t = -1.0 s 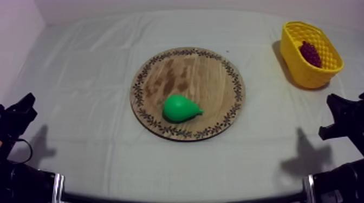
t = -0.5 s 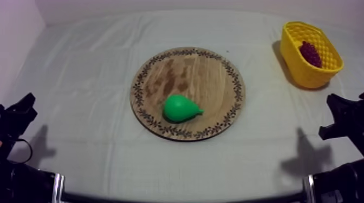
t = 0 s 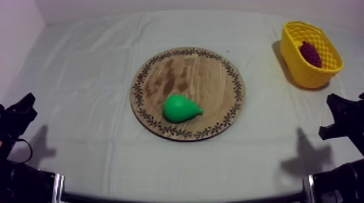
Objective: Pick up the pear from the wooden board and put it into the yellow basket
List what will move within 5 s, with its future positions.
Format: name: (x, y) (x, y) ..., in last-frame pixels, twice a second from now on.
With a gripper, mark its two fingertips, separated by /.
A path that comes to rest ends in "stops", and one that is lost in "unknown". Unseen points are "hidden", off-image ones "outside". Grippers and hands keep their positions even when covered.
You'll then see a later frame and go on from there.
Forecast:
robot's right gripper: (332, 100)/(332, 99) (332, 99)/(332, 99) (345, 75)/(346, 75) (335, 26)/(335, 26) (256, 25)/(256, 24) (202, 61)/(203, 61) (187, 78)/(188, 73) (178, 96)/(190, 57) (181, 103)/(189, 60) (177, 113)/(185, 75) (178, 120)/(185, 87)

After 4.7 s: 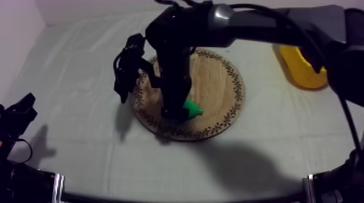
green pear: (181, 109) (184, 99) (189, 85) (229, 22) (260, 39) (292, 56) (311, 67) stops
robot's right gripper: (176, 116)/(184, 81) (179, 117)/(185, 90) (181, 97)/(187, 74) (223, 13)/outside outside (311, 27)/(333, 25) (301, 30)/(327, 27) (313, 13)/(339, 11) (329, 35)/(351, 32) (330, 86)/(341, 82) (329, 99)/(330, 99)

